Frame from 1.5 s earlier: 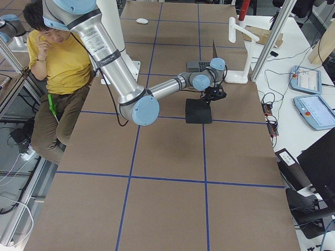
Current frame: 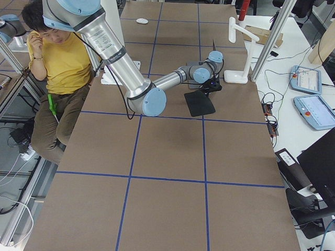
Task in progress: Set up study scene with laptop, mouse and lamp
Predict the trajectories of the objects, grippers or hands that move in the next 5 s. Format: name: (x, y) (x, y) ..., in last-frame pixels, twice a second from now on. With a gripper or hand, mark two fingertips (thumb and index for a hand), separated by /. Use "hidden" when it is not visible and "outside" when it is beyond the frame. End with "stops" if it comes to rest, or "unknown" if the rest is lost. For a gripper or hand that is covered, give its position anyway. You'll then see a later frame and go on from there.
robot's left gripper: outside outside outside outside outside outside outside outside outside/(170, 2) (162, 8)/(160, 11) (154, 8)/(152, 12)
robot's right gripper: (207, 96)/(207, 96) (208, 95)/(208, 95) (209, 97)/(208, 97) (213, 95)/(204, 97) (213, 94)/(203, 101) (214, 103)/(210, 113) (213, 126)/(214, 139) (200, 151)/(203, 167) (193, 158)/(196, 174) (192, 160)/(195, 177) (191, 161)/(194, 177)

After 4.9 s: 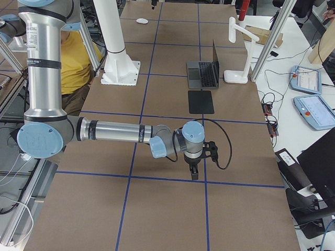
human hand on the right: outside outside outside outside outside outside outside outside outside (66, 94)/(66, 100) (59, 107)/(59, 113)
robot's left gripper: (156, 8)/(153, 12) (152, 9)/(150, 13) (150, 11)/(147, 15) (148, 12)/(145, 17) (148, 15)/(145, 19) (147, 18)/(144, 22) (145, 18)/(142, 23) (145, 19)/(141, 24) (146, 21)/(142, 25) stops

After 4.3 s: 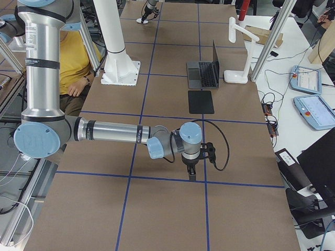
white computer mouse: (142, 21) (142, 21) (141, 21) (139, 21) (140, 26) (147, 33) (156, 41) (166, 51) (179, 63) (188, 75) (190, 83)
human hand on the right: (69, 89)/(69, 95) (61, 102)/(61, 108) (60, 109)/(60, 115) (61, 112)/(62, 118) stops
robot's left gripper: (145, 21)/(142, 25) (145, 22)/(142, 25) (144, 22)/(141, 25) (141, 23)/(138, 25) (142, 27)/(140, 29) (149, 36)/(148, 38) (159, 42)/(158, 45) (167, 50)/(167, 53) (182, 65)/(182, 69) (192, 73)/(193, 77) (196, 81)/(197, 86)
robot's right gripper: (189, 162)/(192, 179) (189, 162)/(192, 178) (190, 161)/(192, 178) (190, 161)/(193, 178) (190, 162)/(192, 178) (190, 162)/(192, 179) (190, 163)/(192, 180) (189, 164)/(191, 181) (188, 165)/(190, 182) (187, 166)/(189, 183) (185, 168)/(186, 185)

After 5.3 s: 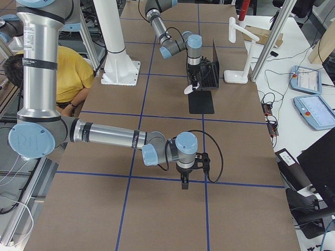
white computer mouse: (192, 88) (190, 91) (195, 91) (199, 92) (201, 94) stops
robot's left gripper: (192, 87)/(194, 91) (190, 90)/(192, 95) (197, 88)/(199, 93) (199, 88)/(201, 93) (199, 86)/(202, 93) (196, 82)/(199, 89) (190, 60)/(190, 67) (187, 30)/(184, 36) (193, 6)/(188, 11) outside outside
robot's right gripper: (184, 169)/(184, 186) (182, 169)/(183, 187) (183, 169)/(183, 187) (182, 169)/(183, 187) (182, 170)/(183, 187) (183, 169)/(184, 187) (185, 169)/(185, 187) (186, 173)/(186, 192) (187, 163)/(185, 181) stops

